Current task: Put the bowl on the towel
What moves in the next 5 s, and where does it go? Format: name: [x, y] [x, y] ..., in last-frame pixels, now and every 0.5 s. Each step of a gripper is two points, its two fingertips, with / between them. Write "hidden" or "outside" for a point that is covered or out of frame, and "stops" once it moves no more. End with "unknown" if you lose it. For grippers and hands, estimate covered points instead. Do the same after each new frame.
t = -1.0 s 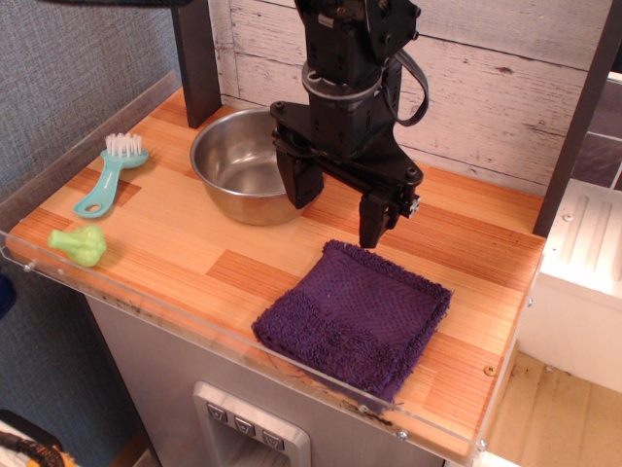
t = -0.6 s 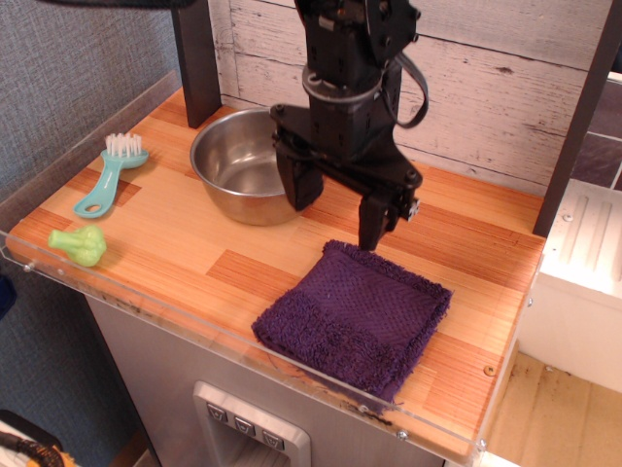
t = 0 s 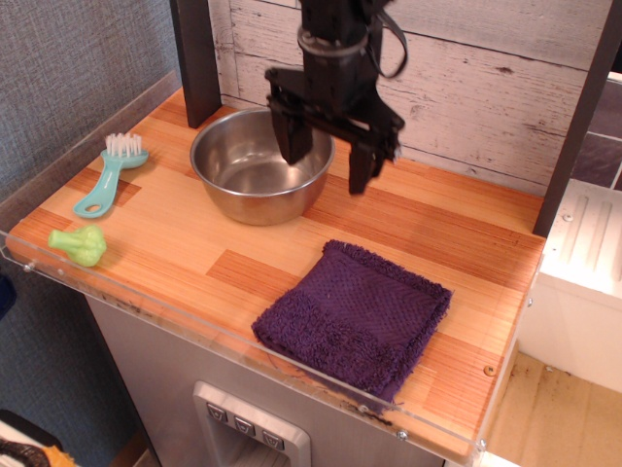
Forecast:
steel bowl: [262, 165] [262, 165] [262, 165] [259, 163] [250, 154] [310, 194] [336, 267] [331, 271] [341, 273] stops
black robot gripper: [294, 161]/[358, 192] [291, 169]/[344, 196] [296, 191]/[336, 210] [302, 191]/[318, 206] [294, 175]/[309, 187] [357, 230]/[375, 246] [382, 317]/[399, 337] [373, 322]/[395, 347] [377, 302]/[429, 347] [270, 199]/[341, 234] [236, 190]/[304, 221]

